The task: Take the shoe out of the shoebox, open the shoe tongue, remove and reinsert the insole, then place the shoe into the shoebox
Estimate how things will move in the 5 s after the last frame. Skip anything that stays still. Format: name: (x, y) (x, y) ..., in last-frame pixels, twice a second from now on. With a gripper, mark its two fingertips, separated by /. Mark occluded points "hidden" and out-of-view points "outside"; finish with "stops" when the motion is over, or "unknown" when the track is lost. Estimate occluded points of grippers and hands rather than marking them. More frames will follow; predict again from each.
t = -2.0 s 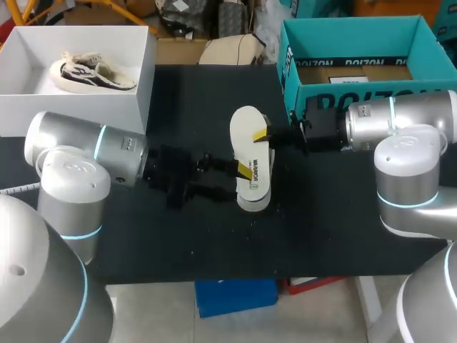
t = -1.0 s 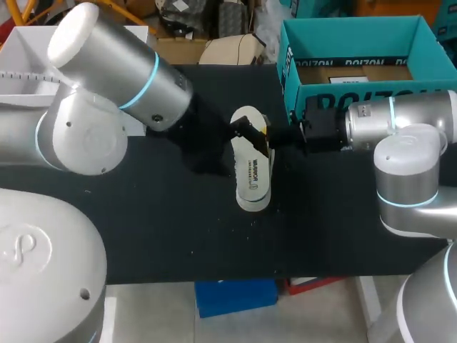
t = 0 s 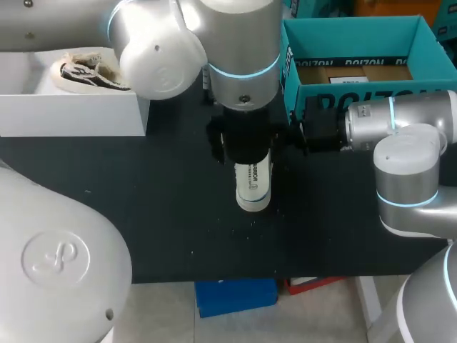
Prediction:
robot's left gripper: (272, 160)/(229, 161) (275, 152)/(233, 153) (264, 130)/(223, 132) (261, 107)/(223, 108) (258, 92)/(222, 94) (265, 97)/(228, 100) (269, 126)/(229, 130) (275, 156)/(233, 159) (280, 164)/(238, 168) (261, 166)/(224, 168) (248, 166)/(223, 170)

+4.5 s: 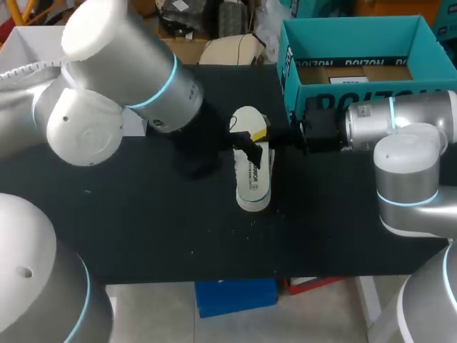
white insole: (250, 153) (250, 153) (250, 153) (250, 153) (250, 153) (250, 153) (250, 153) (250, 153) (250, 153) (237, 170) (223, 188)
robot's left gripper: (261, 166)/(224, 168) (248, 166)/(223, 170) (225, 151)/(216, 170) (207, 154)/(214, 176) (203, 159)/(211, 181) (217, 154)/(222, 176) (235, 152)/(239, 170) (246, 153)/(248, 162) (250, 152)/(251, 155) (247, 163)/(247, 164) (224, 187)/(224, 188)
robot's right gripper: (253, 139)/(253, 140) (252, 139)/(253, 140) (253, 139)/(253, 140) (252, 139)/(253, 140) (252, 139)/(253, 140) (252, 139)/(253, 140) (252, 139)/(253, 140) (252, 139)/(253, 140) (252, 139)/(253, 140) (261, 130)/(264, 143) (285, 131)/(296, 149)

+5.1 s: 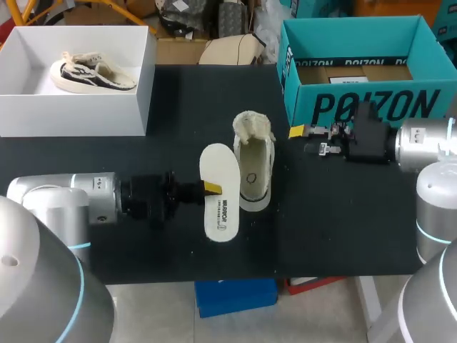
white insole: (221, 191) (212, 201) (212, 208) (214, 209) (218, 207) (222, 205) (228, 203) (238, 201) (244, 192) (248, 180) (250, 174)
robot's left gripper: (221, 191)/(221, 192) (211, 202)/(211, 203) (212, 207)/(211, 209) (213, 208)/(212, 210) (217, 211)/(217, 212) (219, 203)/(218, 205) (230, 203)/(228, 205) (240, 199)/(239, 200) (245, 192)/(243, 193) (250, 181)/(249, 183) (251, 169)/(249, 170)
robot's right gripper: (290, 133)/(302, 148) (304, 140)/(320, 146) (318, 152)/(338, 158) (339, 179)/(363, 181) (350, 186)/(374, 187) stops

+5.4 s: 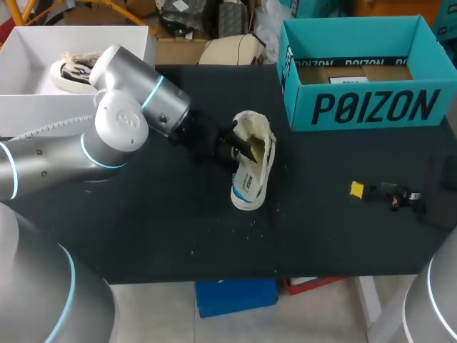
white insole: (251, 169) (250, 168) (250, 167) (251, 163) (252, 159) (254, 159) (254, 161) stops
robot's left gripper: (256, 163)/(246, 172) (247, 172)/(236, 181) (238, 187)/(235, 189) (240, 179)/(239, 180) (243, 173)/(242, 174) (247, 174)/(246, 175) (249, 184)/(248, 185) (258, 167)/(234, 177) (250, 167)/(244, 169) (231, 125)/(231, 125) (220, 102)/(220, 102)

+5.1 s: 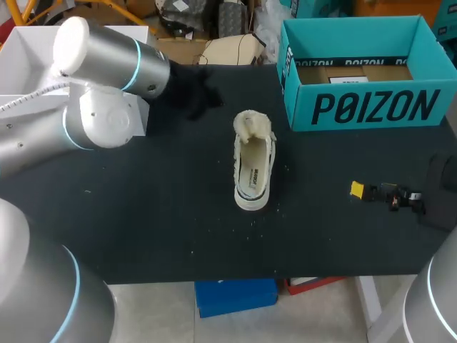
robot's left gripper: (225, 102)/(225, 102) (251, 107)/(251, 107) (261, 128)/(261, 128) (251, 148)/(251, 148) (255, 141)/(255, 141) (262, 145)/(262, 145) (267, 152)/(267, 152) (258, 136)/(258, 136) (236, 132)/(236, 132) (220, 132)/(210, 140) (221, 124)/(198, 153)

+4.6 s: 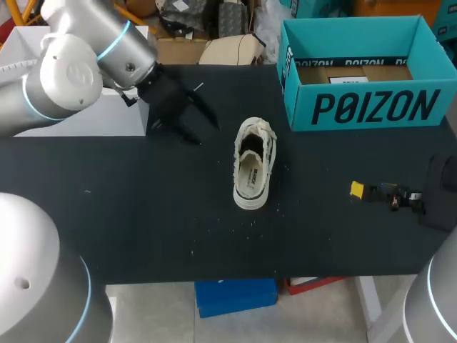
robot's left gripper: (219, 129)/(205, 142) (220, 130)/(197, 160) (192, 117)/(176, 149) (168, 124)/(158, 156) stops
robot's right gripper: (353, 187)/(377, 188) (353, 187)/(377, 188) (353, 187)/(377, 188) (353, 187)/(377, 188) (353, 187)/(377, 188) (353, 187)/(377, 188) (351, 188)/(375, 187) (334, 173)/(364, 171) (314, 149)/(345, 144) (296, 142)/(328, 138) (274, 146)/(298, 143)

